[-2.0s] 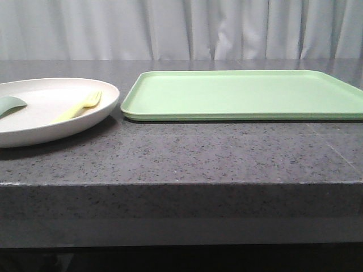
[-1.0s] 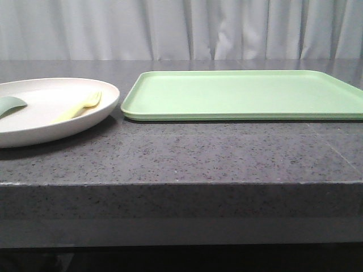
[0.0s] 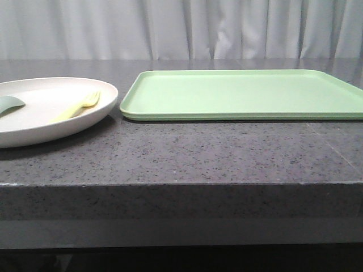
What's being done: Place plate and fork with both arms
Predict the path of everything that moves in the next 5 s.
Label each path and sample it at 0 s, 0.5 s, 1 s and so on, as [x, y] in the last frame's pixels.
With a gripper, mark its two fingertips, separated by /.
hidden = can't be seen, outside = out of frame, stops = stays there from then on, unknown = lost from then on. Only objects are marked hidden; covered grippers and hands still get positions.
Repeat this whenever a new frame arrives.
pale round plate: [40, 112] [40, 112] [40, 112] [40, 112] [40, 112] [40, 112] [40, 112] [29, 112] [25, 100] [26, 85] [101, 45]
yellow plastic fork: [77, 108] [77, 108] [77, 108] [77, 108] [77, 108] [77, 108] [77, 108] [66, 108] [62, 102] [63, 94] [142, 46]
grey-green spoon: [6, 107] [6, 107] [6, 107] [6, 107] [6, 107] [6, 107] [6, 107] [2, 105] [1, 90] [3, 72] [74, 41]

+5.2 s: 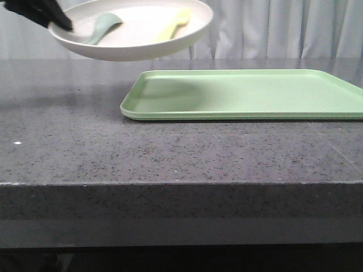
pale round plate: [131, 29] [206, 56] [251, 75] [251, 80] [250, 84] stops
yellow plastic fork: [172, 27] [240, 57] [281, 78] [280, 82] [279, 87] stops
grey-green spoon: [102, 29] [173, 57] [217, 75] [216, 79] [216, 83] stops
robot's left gripper: [64, 27]/[65, 26] [170, 51]/[172, 50] [181, 76]/[182, 75] [174, 80]/[190, 71] [171, 57]/[180, 52] [149, 33]/[149, 33] [1, 34]/[1, 34] outside outside outside outside
robot's right gripper: outside outside outside outside outside outside outside outside outside outside/[358, 4] [257, 63]/[292, 70]

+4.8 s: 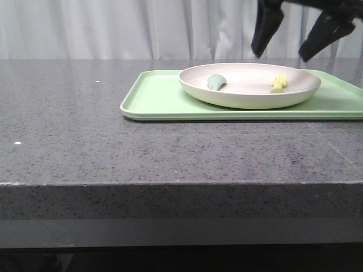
yellow plastic fork: [278, 88] [277, 87] [272, 86] [274, 68] [318, 58] [338, 86] [334, 96] stops
robot's right gripper: [266, 46]/[303, 53] [252, 82]/[287, 88] [263, 85]/[280, 88] [265, 63]/[271, 64] [327, 52]/[334, 52] [339, 86]/[345, 87] [333, 72]/[353, 73] outside outside outside outside

